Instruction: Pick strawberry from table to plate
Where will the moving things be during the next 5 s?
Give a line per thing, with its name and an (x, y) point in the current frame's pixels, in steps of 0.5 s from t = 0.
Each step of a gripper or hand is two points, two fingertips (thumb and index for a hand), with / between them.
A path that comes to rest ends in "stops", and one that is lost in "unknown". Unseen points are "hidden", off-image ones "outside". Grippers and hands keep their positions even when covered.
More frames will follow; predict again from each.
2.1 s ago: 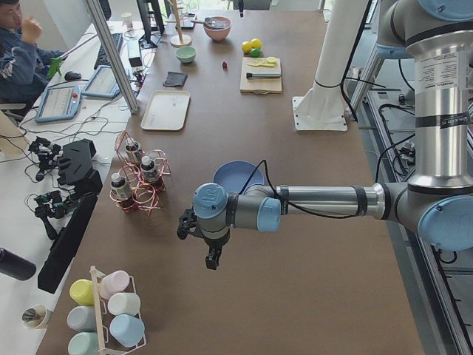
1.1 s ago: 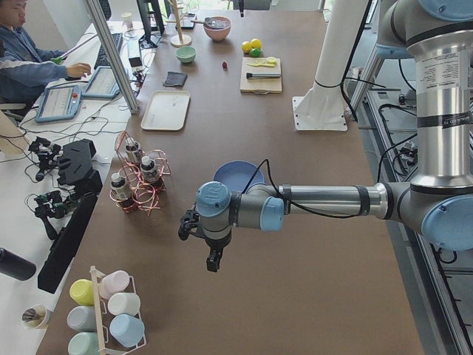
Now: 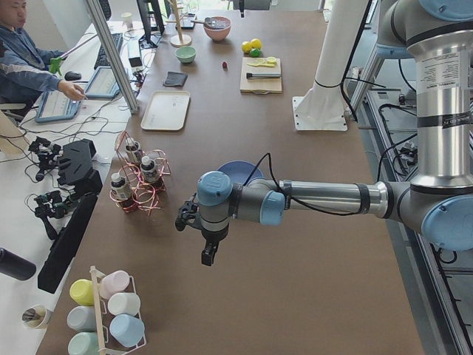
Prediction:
blue plate: (239, 180) (239, 180) (239, 180) (239, 180) (239, 180) (239, 180) (239, 180) (238, 172) (234, 147) (228, 114) (228, 111)
human hand on the left: (81, 92)/(86, 97) (69, 100)/(74, 106) (57, 109)/(63, 116) (51, 80)/(56, 85) (47, 43)/(52, 45) (46, 41)/(50, 42) (44, 39)/(49, 39) (27, 27)/(29, 25) (10, 22)/(8, 17) (10, 32)/(3, 25) (9, 33)/(2, 26)
robot's left gripper: (209, 260)/(219, 235) (198, 251)/(211, 228) (188, 224)/(203, 202) (193, 212)/(206, 191) (206, 209)/(215, 188) (220, 212)/(226, 194) (226, 209)/(230, 197) (230, 201)/(230, 199) (223, 167)/(224, 165) (221, 133)/(221, 132) (224, 122)/(225, 121)
robot's right gripper: (242, 18)/(242, 12) (241, 17)/(241, 12) (237, 13)/(235, 8) (231, 18)/(231, 11) (231, 30)/(231, 24) (231, 33)/(231, 27) (230, 33)/(231, 27) (231, 33)/(231, 27) (231, 33)/(231, 27) (230, 34)/(231, 28) (226, 40)/(227, 33)

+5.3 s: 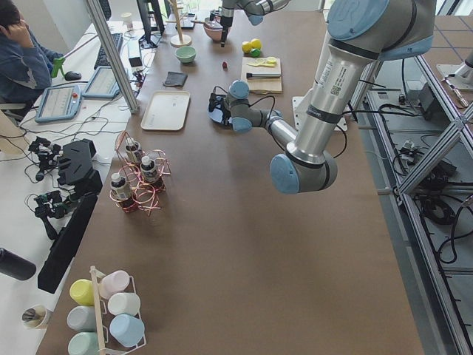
red strawberry: (225, 65) (225, 65) (225, 65) (225, 65) (225, 65) (224, 66) (222, 68) (220, 72) (220, 82) (224, 93) (227, 103)
human hand on the left: (8, 34)/(1, 27) (8, 32)/(6, 24) (7, 30)/(11, 22) (7, 30)/(14, 21) stops
robot's left gripper: (223, 121)/(224, 120) (209, 136)/(213, 121) (187, 181)/(198, 164) (191, 234)/(203, 213) (201, 260)/(211, 235) (202, 261)/(212, 236) (202, 261)/(212, 236) (203, 262)/(213, 237) (208, 265)/(216, 239) (212, 267)/(219, 241) (214, 269)/(221, 242)
robot's right gripper: (222, 46)/(224, 40) (221, 55)/(223, 48) (222, 60)/(224, 53) (223, 63)/(225, 56) (224, 66)/(226, 59) (223, 68)/(224, 62) (224, 68)/(224, 65) (218, 72)/(220, 69) (220, 84)/(223, 82) (225, 100)/(229, 98) (227, 108)/(231, 106)

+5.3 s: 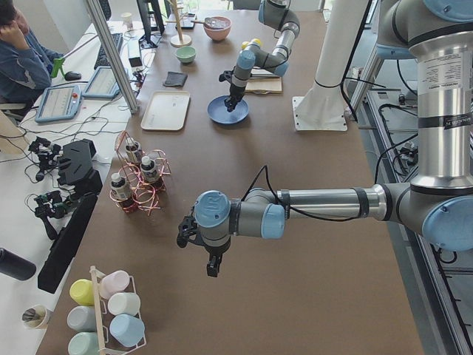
human hand on the left: (7, 30)/(15, 21) (8, 28)/(14, 21) (8, 28)/(7, 23) (10, 27)/(5, 22) (17, 25)/(13, 18) (17, 27)/(12, 20) (18, 27)/(12, 19) stops
robot's right gripper: (228, 111)/(231, 108) (226, 111)/(230, 108) (220, 108)/(230, 102) (219, 84)/(227, 76) (215, 56)/(219, 47) (222, 28)/(222, 19) (235, 10)/(232, 3) (245, 8)/(242, 1) stops

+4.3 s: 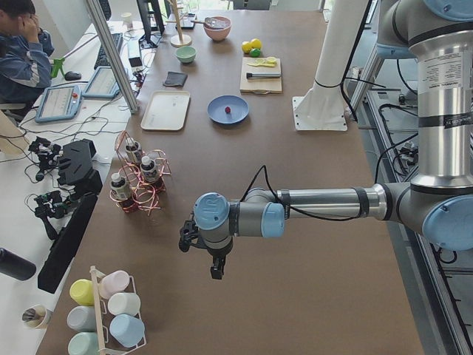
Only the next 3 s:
human hand on the left: (21, 25)/(19, 17) (19, 25)/(16, 17) (18, 25)/(15, 17) (20, 25)/(17, 18) (22, 26)/(19, 18) (28, 31)/(27, 26) (49, 52)/(51, 55)

